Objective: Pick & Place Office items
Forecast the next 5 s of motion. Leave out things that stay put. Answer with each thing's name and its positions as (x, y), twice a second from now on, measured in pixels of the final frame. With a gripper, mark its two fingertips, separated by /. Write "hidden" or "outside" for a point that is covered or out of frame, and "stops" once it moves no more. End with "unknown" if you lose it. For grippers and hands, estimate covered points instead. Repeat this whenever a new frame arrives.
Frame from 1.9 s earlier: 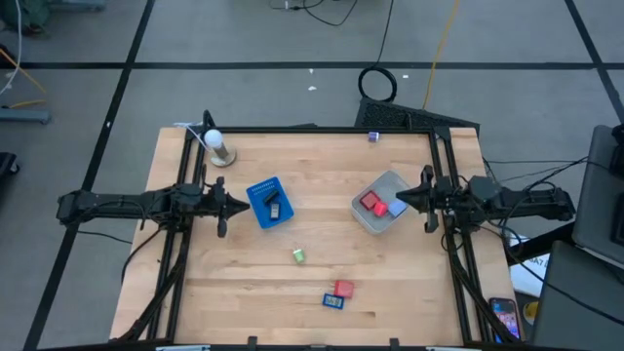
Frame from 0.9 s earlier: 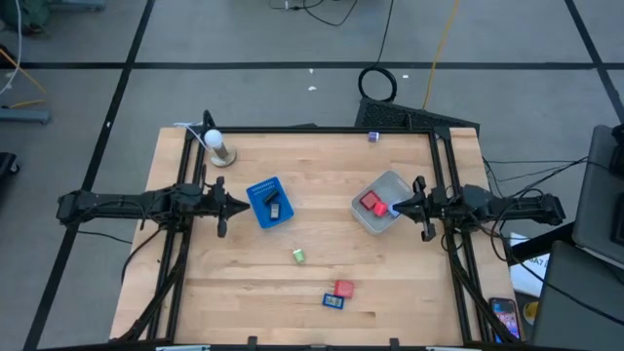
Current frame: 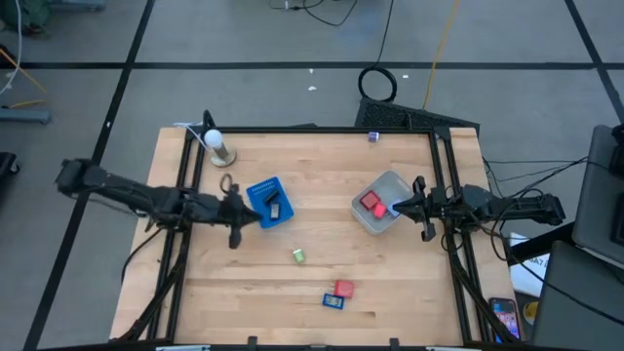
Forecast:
small blue box: (333, 301) (333, 301) (333, 301) (333, 301) (333, 301) (333, 301) (333, 301) hidden (302, 329) stops
robot's left gripper: (264, 218)/(264, 218) (300, 264)/(300, 267) (328, 287)/(327, 303) (329, 288)/(326, 311) (330, 295)/(327, 316) (333, 297)/(330, 313) (327, 300)/(326, 309) (318, 291)/(316, 300) (316, 291)/(315, 297) (301, 321)/(299, 327) (305, 332)/(305, 332)

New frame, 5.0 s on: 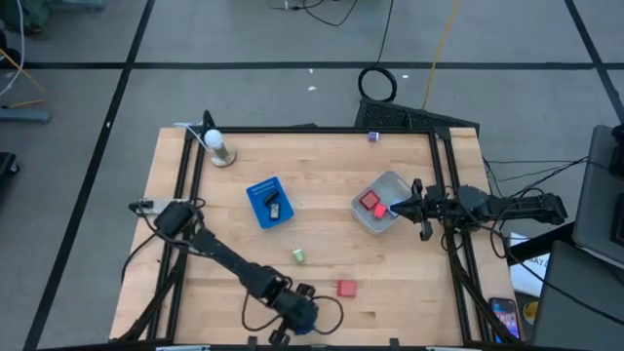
small blue box: (302, 329) hidden hidden hidden hidden hidden (292, 248) (275, 229) (258, 210) (247, 199) (245, 198)
robot's left gripper: (305, 332)/(305, 332) (295, 297)/(295, 298) (296, 286)/(296, 288) (295, 275)/(295, 288) (293, 272)/(295, 294) (291, 277)/(291, 287) (293, 243)/(293, 255) (262, 205)/(261, 217) (242, 186)/(243, 197) (250, 204)/(250, 215) (251, 206)/(251, 216)
robot's right gripper: (391, 208)/(391, 208) (391, 209)/(391, 208) (391, 209)/(391, 208) (391, 209)/(391, 208) (391, 209)/(391, 208) (391, 209)/(391, 208) (391, 209)/(391, 208) (393, 194)/(393, 194) (389, 197)/(389, 196) (392, 201)/(392, 200) (385, 206)/(385, 205)

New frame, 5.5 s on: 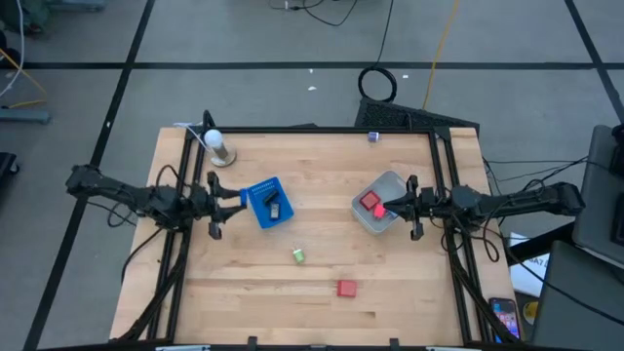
small blue box: (244, 198) (255, 189) (270, 189) (279, 201) (279, 208) (278, 209) stops
robot's left gripper: (246, 195)/(247, 205) (254, 180)/(257, 190) (271, 191)/(274, 200) (272, 199)/(275, 207) (272, 203)/(274, 212) (271, 201)/(275, 214) (268, 195)/(271, 211) (262, 193)/(262, 196) (236, 195)/(236, 195) (237, 200)/(237, 200) (242, 206)/(242, 206)

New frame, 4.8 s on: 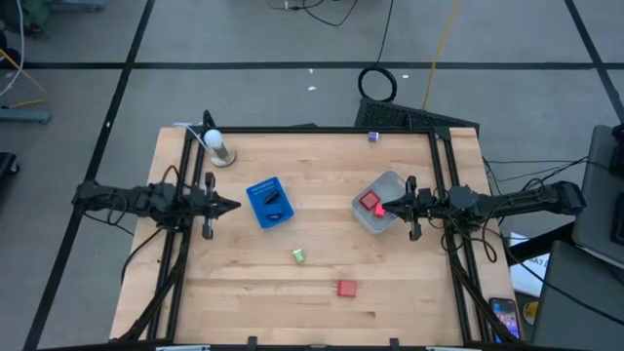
small red box: (346, 289) (346, 289) (346, 289) (346, 289) (346, 289) (346, 289) (346, 289) (346, 289) (346, 289) (345, 287) (349, 272)
robot's right gripper: (383, 208)/(383, 208) (382, 208)/(381, 207) (364, 227)/(364, 226) (353, 266)/(353, 252) (352, 279)/(351, 259) (355, 288)/(353, 268) (357, 293)/(356, 272) (349, 297)/(348, 277) (346, 296)/(346, 276) (346, 293)/(346, 280) (348, 289)/(345, 275)

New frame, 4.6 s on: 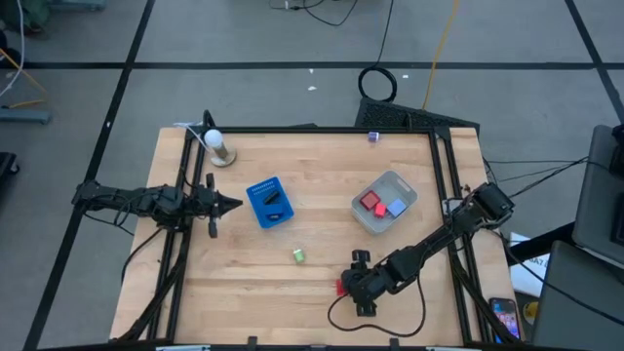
small red box: (345, 287) (351, 268) (380, 229) (396, 213) (395, 216) (396, 215) (397, 214) (395, 202) (393, 191) (391, 192) (386, 197)
robot's right gripper: (346, 293)/(346, 280) (350, 282)/(348, 267) (387, 237)/(384, 222) (404, 218)/(402, 204) (403, 222)/(400, 208) (402, 223)/(400, 209) (406, 219)/(403, 205) (399, 200)/(401, 186) (394, 193)/(399, 181) (391, 195)/(397, 185) (387, 202)/(392, 192)

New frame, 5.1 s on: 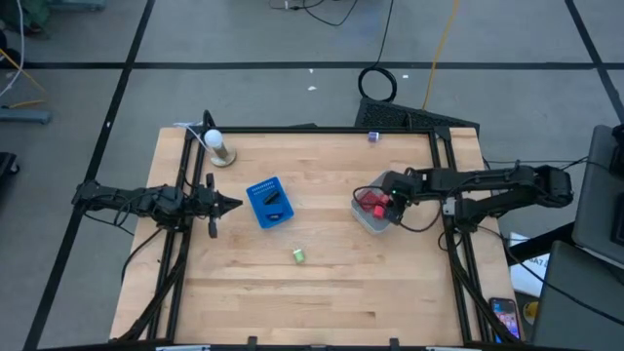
robot's left gripper: (243, 202)/(243, 203) (243, 203)/(243, 203) (243, 203)/(243, 204) (243, 203)/(243, 204) (243, 202)/(243, 203) (251, 209)/(251, 210) (279, 227)/(279, 228) (300, 240)/(296, 249) (304, 249)/(291, 263) (305, 253)/(295, 262) (305, 254)/(299, 260)
robot's right gripper: (387, 202)/(392, 192) (384, 206)/(393, 190) (380, 196)/(385, 184) (390, 195)/(390, 194) (397, 204)/(397, 204) (394, 208)/(394, 208) (395, 211)/(395, 211) (395, 215)/(395, 215) stops

